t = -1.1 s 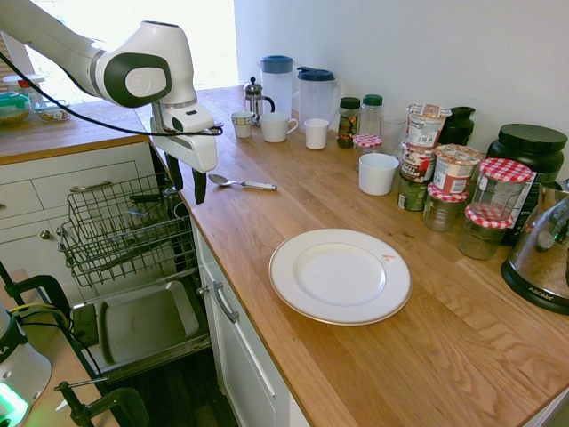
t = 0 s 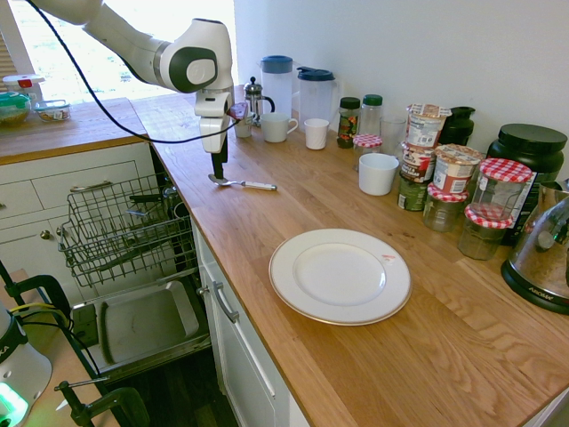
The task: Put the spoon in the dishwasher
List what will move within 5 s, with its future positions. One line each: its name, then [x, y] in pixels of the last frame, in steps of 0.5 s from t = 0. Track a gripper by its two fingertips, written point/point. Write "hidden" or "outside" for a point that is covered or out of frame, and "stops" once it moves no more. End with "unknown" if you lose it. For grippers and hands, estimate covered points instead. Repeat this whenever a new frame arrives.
metal spoon with white handle: [242, 183] [242, 183] [242, 183] [242, 183] [242, 183] [241, 183] [229, 181] [179, 163] [155, 177] [131, 191] [117, 209]
gripper: [219, 174]/[221, 159] [220, 178]/[231, 164] [226, 187]/[238, 173] [229, 189]/[243, 176] [231, 189]/[244, 178] [234, 186]/[241, 181] [226, 183]/[227, 181] [167, 158]/[168, 157] [109, 164]/[109, 163] [98, 183]/[98, 182] [109, 210]/[109, 209]

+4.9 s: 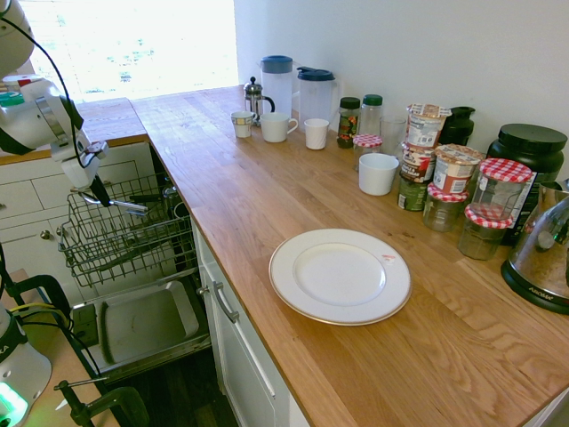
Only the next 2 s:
metal spoon with white handle: [114, 202] [125, 228] [125, 241] [126, 246] [127, 251]
gripper: [107, 202]/[107, 202] [120, 226]/[120, 226] [120, 240]/[120, 240] [125, 244]/[125, 244] [125, 242]/[125, 237]

